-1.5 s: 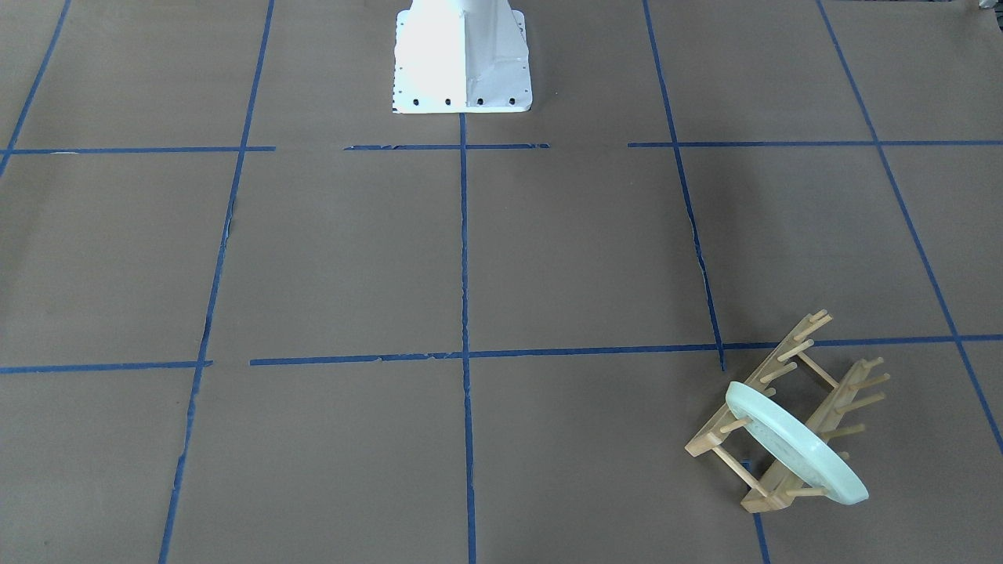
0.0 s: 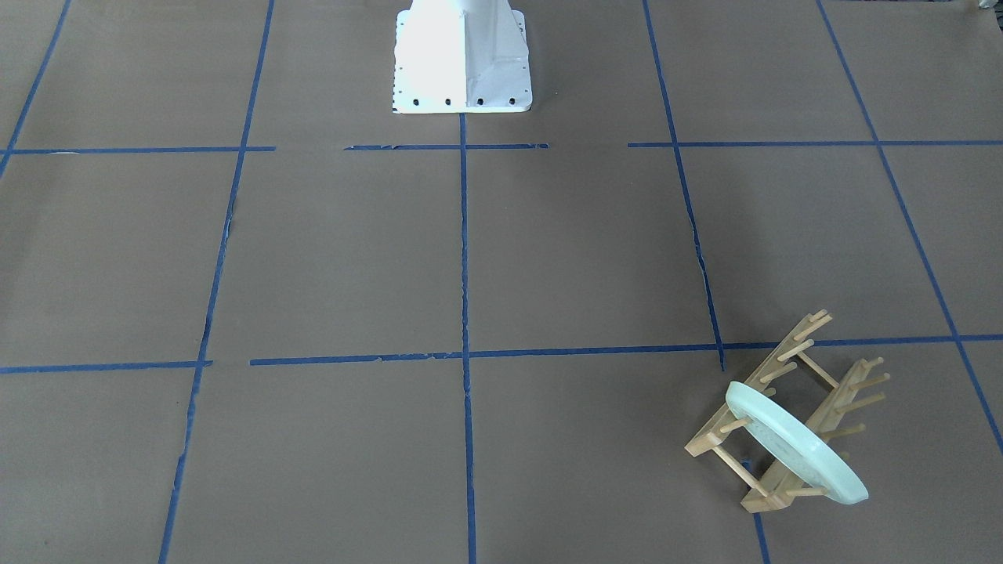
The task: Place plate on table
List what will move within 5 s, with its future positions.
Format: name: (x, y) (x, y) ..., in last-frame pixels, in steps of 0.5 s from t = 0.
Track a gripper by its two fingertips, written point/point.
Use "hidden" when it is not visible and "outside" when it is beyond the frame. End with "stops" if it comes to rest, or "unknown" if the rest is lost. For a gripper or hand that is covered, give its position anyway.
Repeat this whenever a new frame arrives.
light blue plate: (796, 443) (796, 443) (796, 443) (796, 443) (795, 442) (792, 436) (803, 420) (826, 396) (786, 352) (715, 297) (659, 263)
robot's left gripper: outside (952, 352)/(931, 358) (860, 408)/(879, 445) (820, 426)/(836, 464) (807, 437)/(817, 465) (811, 449)/(815, 461) (837, 454)/(837, 455) (885, 413)/(886, 414) (771, 349)/(770, 350) (642, 297)/(641, 298) (590, 270)/(589, 271)

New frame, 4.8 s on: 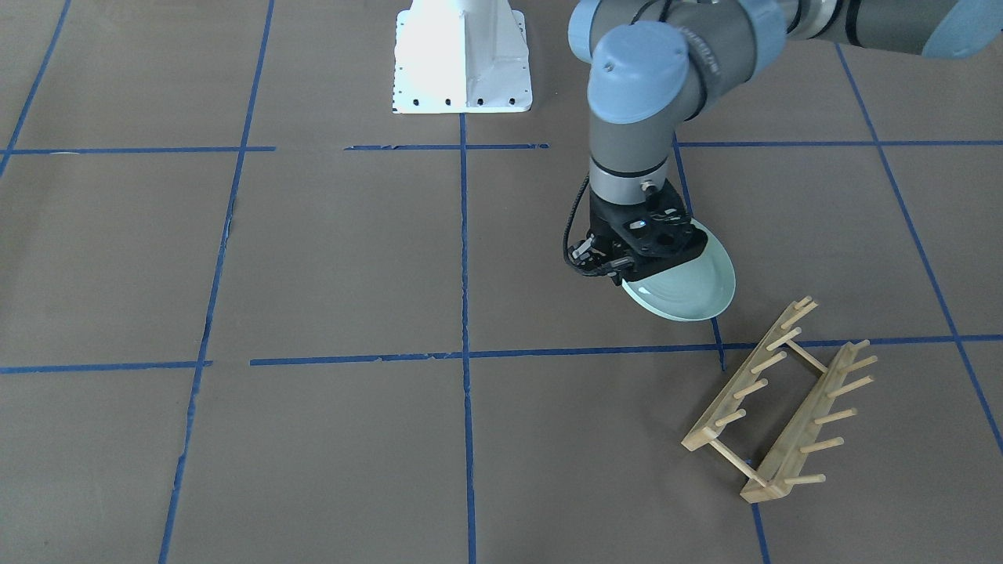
light blue plate: (679, 269) (640, 257) (604, 246) (598, 247) stops
robot's left gripper: (619, 279)/(617, 279) (570, 260)/(569, 260) (551, 258)/(550, 258) (552, 252)/(534, 258) (607, 252)/(546, 259) (859, 290)/(780, 275) outside outside outside outside outside

